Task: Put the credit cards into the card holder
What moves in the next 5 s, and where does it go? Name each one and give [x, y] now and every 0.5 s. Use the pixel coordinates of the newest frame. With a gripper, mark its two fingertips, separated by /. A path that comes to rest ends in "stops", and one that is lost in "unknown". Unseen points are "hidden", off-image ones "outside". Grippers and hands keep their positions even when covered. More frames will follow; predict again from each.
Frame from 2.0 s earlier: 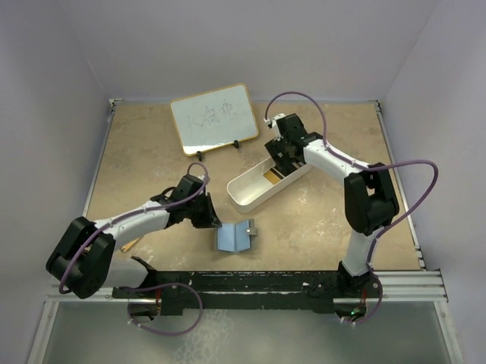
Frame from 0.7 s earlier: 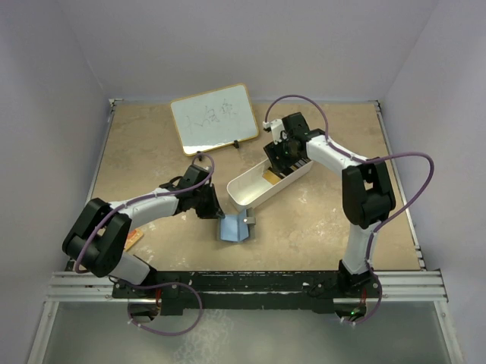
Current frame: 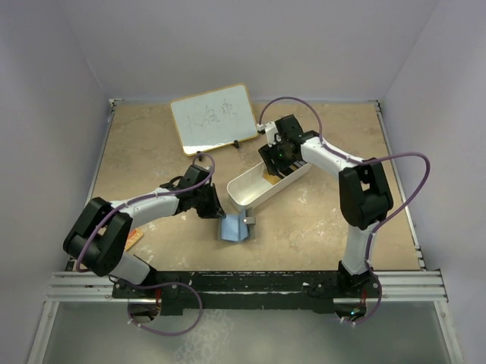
gold credit card: [272, 177] [272, 177] [272, 177] [272, 177] [272, 177] [264, 181] [258, 184] [255, 185] [254, 185] [252, 187] [249, 190]
black credit card: hidden hidden hidden hidden hidden [273, 175] [270, 176] [268, 177] [267, 178] [263, 180] [260, 182]
robot's right gripper: [270, 173]/[282, 165] [266, 180]/[276, 172] [274, 175]/[275, 174] [280, 163]/[280, 163] [275, 168]/[295, 155] [274, 172]/[291, 161] [267, 177]/[278, 171] [263, 174]/[269, 171] [265, 175]/[266, 174] [272, 170]/[273, 170] [263, 175]/[277, 166]

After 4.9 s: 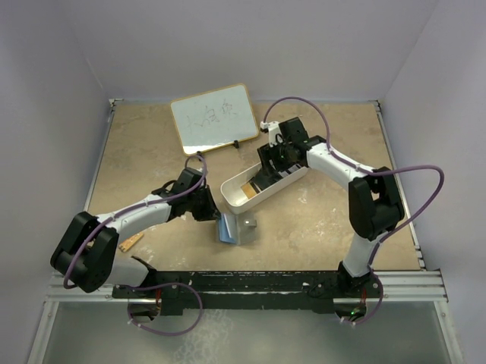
gold credit card: [250, 190] [245, 192] [241, 194] [240, 195] [240, 195] [239, 195] [239, 195] [238, 195] [237, 196] [234, 197] [232, 197]
black credit card: [260, 182] [254, 185] [250, 187] [249, 187] [248, 187] [248, 187] [247, 188] [247, 188] [246, 188] [243, 190] [240, 191]
robot's right gripper: [263, 174]/[277, 166] [260, 178]/[266, 174] [255, 181]/[258, 179] [256, 179]/[259, 177] [255, 180]/[260, 177] [255, 182]/[260, 180] [255, 180]/[257, 179] [253, 181]/[259, 178] [251, 187]/[259, 183] [247, 188]/[253, 184] [242, 185]/[244, 184]

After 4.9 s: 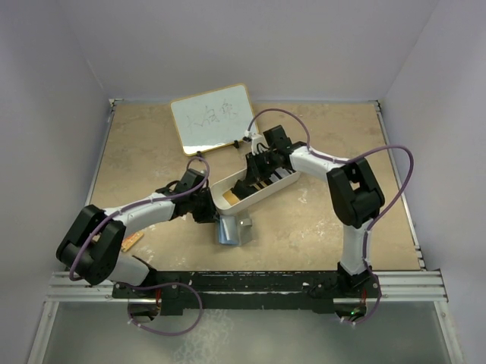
blue card holder: [235, 230] [234, 230] [230, 230] [220, 231] [212, 226] [218, 229] stops
white oblong tray: [254, 187] [254, 187] [255, 188] [258, 192] [270, 202] [272, 200] [270, 203] [269, 206] stops
silver credit card: hidden hidden hidden hidden [286, 189] [285, 186] [282, 189] [280, 193] [277, 197] stops
gold credit card: [232, 197] [232, 196] [232, 197] [237, 201] [250, 217] [251, 217] [251, 222] [250, 227] [250, 232] stops
black credit card: [241, 190] [238, 193] [238, 194] [242, 198] [255, 211] [257, 212] [256, 216] [255, 221] [254, 225] stops
robot's left gripper: [220, 220]/[221, 220] [221, 219]/[222, 219] [215, 218]/[216, 218] [199, 219]/[200, 219] [197, 210]/[199, 210] [211, 213]/[212, 213] [216, 214]/[217, 214] stops
robot's right gripper: [244, 185]/[245, 184] [237, 189]/[239, 187] [247, 187]/[255, 182] [259, 198]/[266, 193] [265, 194]/[281, 184] [276, 178]/[295, 168] [271, 187]/[288, 177] [266, 188]/[280, 182] [264, 191]/[275, 187] [266, 194]/[273, 191] [265, 202]/[271, 199]

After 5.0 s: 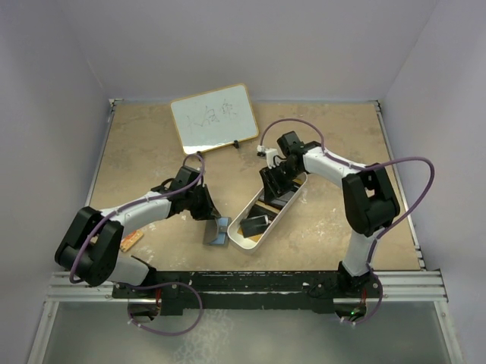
blue card holder: [216, 231] [216, 231] [216, 231] [215, 232] [212, 233] [212, 233] [218, 232] [224, 231] [228, 230] stops
white oblong tray: [267, 209] [267, 209] [267, 209] [268, 209] [267, 211] [270, 209] [280, 201] [290, 192] [297, 188] [301, 183] [302, 183]
silver credit card: [278, 199] [278, 199] [277, 198] [280, 195] [271, 202] [255, 218] [254, 223] [253, 229] [254, 220] [252, 212] [234, 217]
robot's left gripper: [219, 216]/[220, 216] [218, 216]/[219, 216] [218, 216]/[219, 216] [217, 217]/[218, 216] [211, 218]/[212, 218] [203, 216]/[204, 216] [202, 214]/[203, 213] [215, 215]/[216, 215] [227, 209]/[227, 209] [219, 216]/[220, 216] [217, 215]/[218, 215]
robot's right gripper: [265, 203]/[271, 199] [266, 202]/[269, 200] [266, 199]/[269, 198] [275, 192]/[275, 192] [280, 190]/[280, 190] [233, 226]/[233, 226] [226, 238]/[226, 238] [246, 223]/[246, 223] [263, 211]/[263, 211] [252, 205]/[252, 205] [229, 210]/[229, 210]

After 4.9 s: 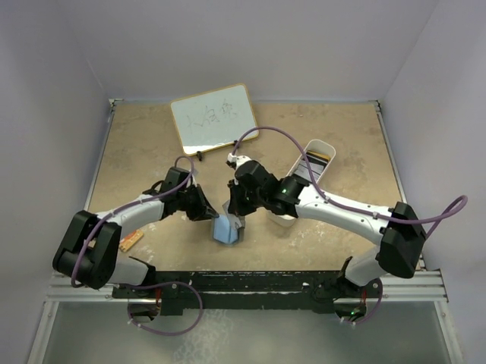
silver credit card: [233, 215] [240, 233] [239, 235] [237, 232] [235, 230] [233, 228] stops
robot's left gripper: [217, 216]/[218, 215] [210, 220]/[211, 219] [205, 222]/[206, 221] [207, 222]/[208, 221] [207, 222]/[209, 221] [207, 222]/[208, 222] [206, 222]/[208, 221] [206, 222]/[208, 221] [205, 223]/[209, 221] stops
robot's right gripper: [230, 209]/[230, 209] [237, 229]/[237, 229] [236, 230]/[236, 230] [231, 227]/[231, 227] [231, 223]/[231, 223] [228, 222]/[228, 222] stops

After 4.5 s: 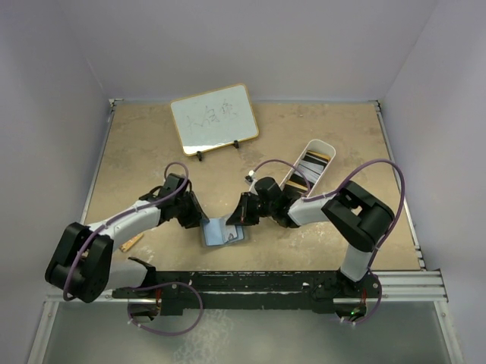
robot's right gripper: [227, 223]/[227, 223] [228, 225]/[228, 225] [229, 224]/[229, 224] [230, 226]/[230, 226] [230, 226]/[230, 226] [226, 227]/[226, 227] [227, 228]/[227, 228] [226, 229]/[226, 229] [224, 227]/[232, 228] [227, 226]/[239, 227] [224, 230]/[234, 230]

